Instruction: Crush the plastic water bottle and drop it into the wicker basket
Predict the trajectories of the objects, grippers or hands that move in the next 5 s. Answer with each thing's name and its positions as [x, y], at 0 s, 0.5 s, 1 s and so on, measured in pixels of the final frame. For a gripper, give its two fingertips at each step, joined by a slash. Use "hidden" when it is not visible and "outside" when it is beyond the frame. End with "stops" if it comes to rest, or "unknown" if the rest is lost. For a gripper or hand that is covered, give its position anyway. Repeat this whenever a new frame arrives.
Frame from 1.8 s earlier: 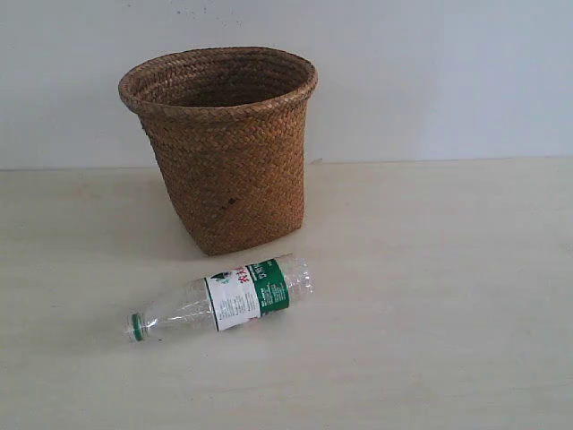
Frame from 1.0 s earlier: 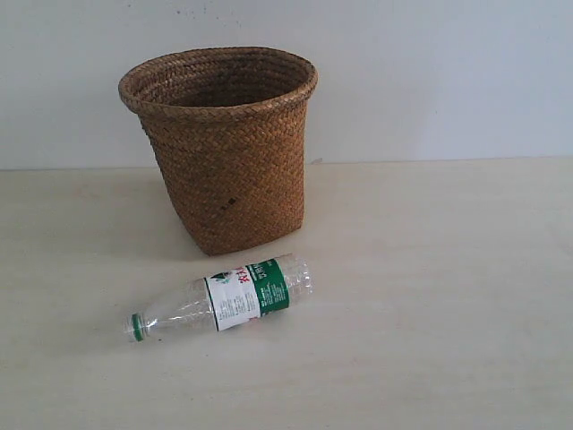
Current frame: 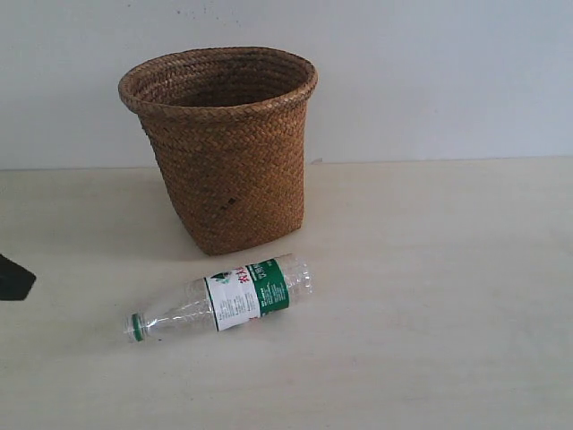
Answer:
clear plastic water bottle: [224, 300] [224, 300] [224, 300] [224, 300] [224, 300] [224, 301] [225, 302] [225, 304] [225, 307] [224, 316] [224, 329]
robot's left gripper: [21, 281]/[24, 283] [73, 308]/[80, 322] [96, 300]/[106, 349] [135, 301]/[141, 350] [140, 299]/[148, 347] [139, 312]/[142, 341] [139, 312]/[142, 342] [138, 312]/[141, 345] [137, 318]/[138, 347] [136, 325]/[131, 356] [134, 323]/[128, 355]

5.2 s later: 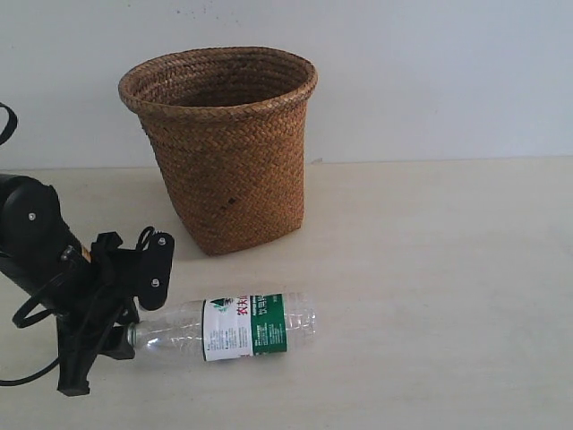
robot's right gripper: outside outside outside outside [416, 198]/[416, 198] [271, 289]/[271, 289] [255, 289]/[256, 289] [261, 309]/[262, 309] [258, 289]/[258, 289] [257, 303]/[257, 303] [251, 326]/[251, 326]

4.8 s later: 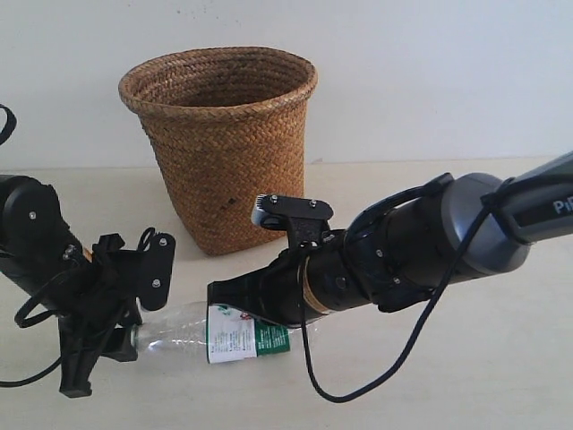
robot's right gripper: [253, 314]/[253, 314] [250, 333]/[250, 333] [248, 344]/[248, 344] [236, 326]/[236, 326] [218, 302]/[219, 302] [221, 321]/[221, 321] [219, 342]/[219, 342] [216, 344]/[216, 344] [220, 337]/[220, 337] [220, 343]/[220, 343] [261, 300]/[261, 300]

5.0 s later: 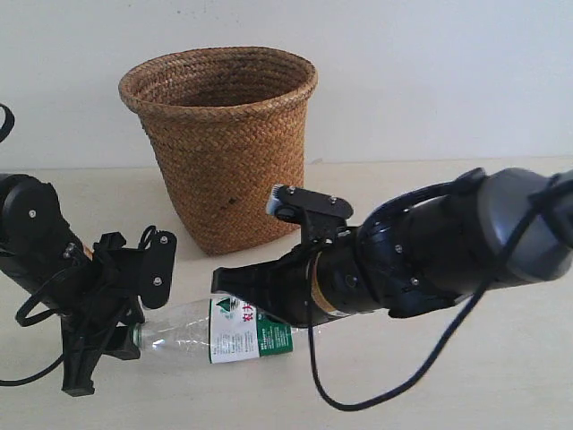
clear plastic water bottle: [229, 330] [230, 327] [230, 324] [231, 321] stops
robot's left gripper: [139, 325]/[134, 356] [140, 322]/[135, 354] [142, 318]/[137, 350] [142, 316]/[138, 348] stops
robot's right gripper: [261, 300]/[261, 300] [354, 197]/[354, 197] [412, 186]/[413, 186] [415, 182]/[415, 182] outside outside outside outside outside outside outside

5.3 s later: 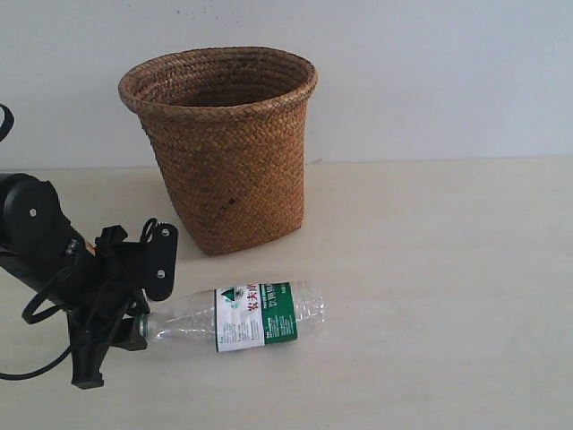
clear plastic water bottle: [234, 318] [234, 318] [233, 322] [233, 283] [228, 238] [213, 228] [199, 218] [184, 30] [227, 279] [190, 31] [212, 115]
robot's left gripper: [145, 315]/[141, 346] [145, 315]/[141, 346] [145, 316]/[141, 347] [137, 303]/[134, 336] [85, 239]/[86, 282] [52, 105]/[62, 146] [71, 240]/[72, 276] [67, 69]/[83, 107] [100, 307]/[100, 340] [63, 9]/[97, 57] outside/[55, 90]

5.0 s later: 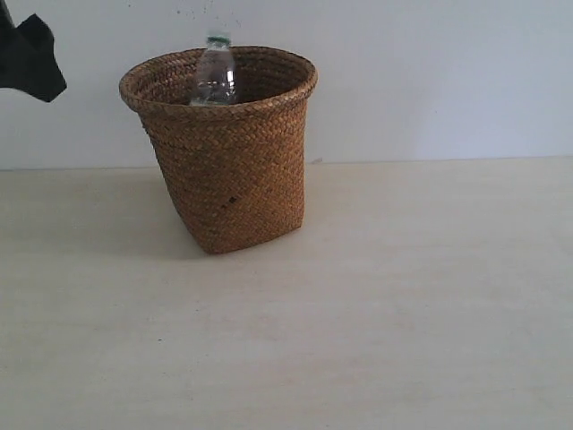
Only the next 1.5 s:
robot's left gripper: outside/[55, 90] [16, 143]/[28, 153] [56, 164]/[60, 165] [32, 279]/[36, 279]

